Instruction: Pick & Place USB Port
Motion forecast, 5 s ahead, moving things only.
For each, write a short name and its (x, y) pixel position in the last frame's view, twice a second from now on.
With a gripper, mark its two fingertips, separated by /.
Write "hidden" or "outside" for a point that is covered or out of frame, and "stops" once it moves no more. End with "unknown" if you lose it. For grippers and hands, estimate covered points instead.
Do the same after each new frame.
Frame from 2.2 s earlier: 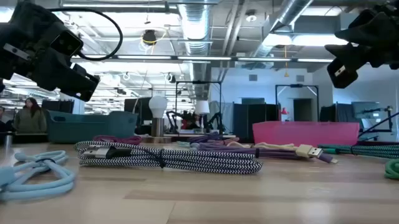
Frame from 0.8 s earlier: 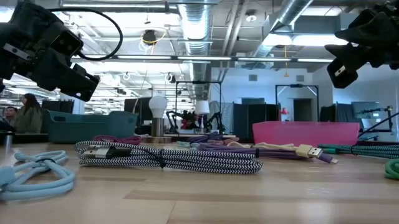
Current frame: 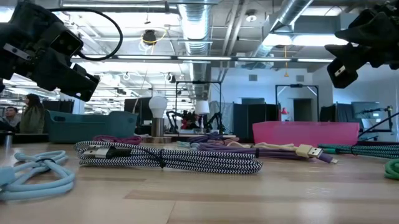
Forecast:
robot's left gripper: (93, 86)/(88, 83) (93, 86)/(88, 83) (93, 86)/(88, 83) (93, 86)/(88, 83) (93, 86)/(88, 83) (93, 85)/(88, 82) (93, 85)/(88, 82) (93, 85)/(88, 82) (94, 84)/(88, 81) (95, 82)/(89, 79) (106, 43)/(101, 39)
robot's right gripper: (335, 39)/(326, 49) (335, 39)/(326, 49) (335, 39)/(326, 49) (335, 39)/(326, 49) (335, 36)/(326, 46) (334, 36)/(326, 47) (334, 36)/(326, 47) (334, 36)/(326, 47) (334, 36)/(326, 47) (333, 37)/(325, 47) (319, 47)/(314, 54)

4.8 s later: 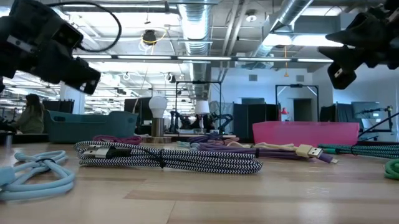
robot's left gripper: (99, 71)/(94, 68) (106, 34)/(101, 31) (123, 68)/(123, 65) (139, 78)/(139, 77) (121, 88)/(121, 88) (109, 96)/(109, 96) (97, 111)/(98, 111) (97, 112)/(103, 112) (106, 131)/(117, 130) (89, 144)/(99, 145) (93, 146)/(94, 146)
robot's right gripper: (325, 42)/(318, 51) (319, 46)/(313, 53) (318, 48)/(312, 54) (317, 48)/(312, 54) (317, 49)/(312, 55) stops

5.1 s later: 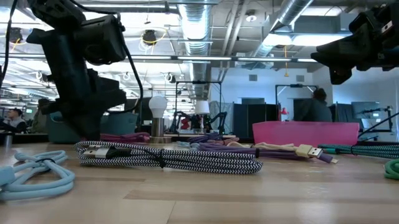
magenta coiled USB cable: (117, 139) (140, 111) (131, 82) (104, 85) (89, 103) (89, 104) (89, 104) hidden hidden hidden hidden
robot's left gripper: (94, 146)/(95, 146) (134, 115)/(135, 114) (111, 78)/(112, 78) (77, 88)/(78, 89) (60, 102)/(61, 103) (65, 103)/(66, 104) (65, 103)/(66, 105) (65, 102)/(67, 105) (92, 102)/(95, 104) (152, 73)/(155, 72) (162, 61)/(165, 59)

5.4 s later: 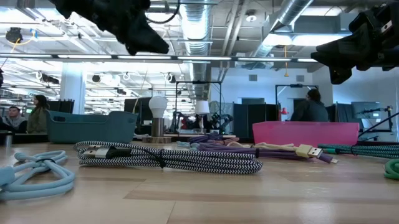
robot's left gripper: (168, 50)/(167, 46) (137, 9)/(135, 6) (110, 40)/(110, 39) (109, 37)/(109, 37) (112, 44)/(111, 44) (115, 46)/(115, 46) stops
robot's right gripper: (316, 51)/(312, 57) (316, 51)/(312, 57) (316, 51)/(312, 57) (316, 51)/(312, 57) (312, 48)/(309, 54) (297, 55)/(297, 60) (285, 67)/(287, 72) (273, 97)/(279, 106) (261, 120)/(273, 133) (250, 144)/(262, 152) (252, 148)/(255, 150)

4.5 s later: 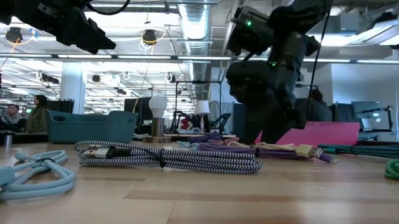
beige coiled USB cable: (274, 148) (272, 147) (269, 129) (275, 85) (288, 85) (296, 100) (298, 105) hidden hidden hidden hidden
robot's right gripper: (250, 144)/(262, 152) (252, 148)/(255, 150) (248, 125)/(248, 125) (270, 78)/(270, 78) (281, 83)/(281, 83) (290, 96)/(290, 96) (289, 116)/(289, 116) (287, 136)/(287, 136) (285, 136)/(288, 134) (253, 112)/(256, 111) (232, 91)/(233, 92)

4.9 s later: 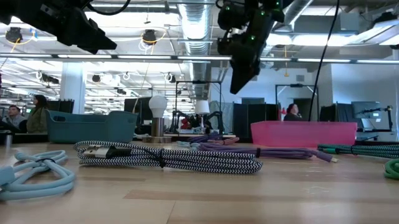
dark purple coiled USB cable: (205, 139) (205, 139) (205, 139) (205, 139) (205, 139) (205, 139) (205, 139) (204, 123) (203, 103) (200, 73) (209, 51)
robot's left gripper: (116, 47)/(116, 46) (116, 47)/(116, 46) (116, 47)/(116, 46) (116, 47)/(116, 46) (117, 48)/(116, 47) (117, 50)/(117, 49) (117, 50)/(117, 49) (117, 50)/(117, 49) (117, 50)/(117, 49) (122, 41)/(122, 41) (152, 48)/(152, 48)
robot's right gripper: (233, 93)/(234, 93) (229, 88)/(229, 89) (206, 69)/(204, 71) (202, 76)/(199, 75) (203, 118)/(198, 113) (202, 130)/(197, 125) (202, 142)/(198, 136) (201, 139)/(200, 138) (198, 124)/(198, 124) (187, 55)/(187, 55) (203, 32)/(203, 32)

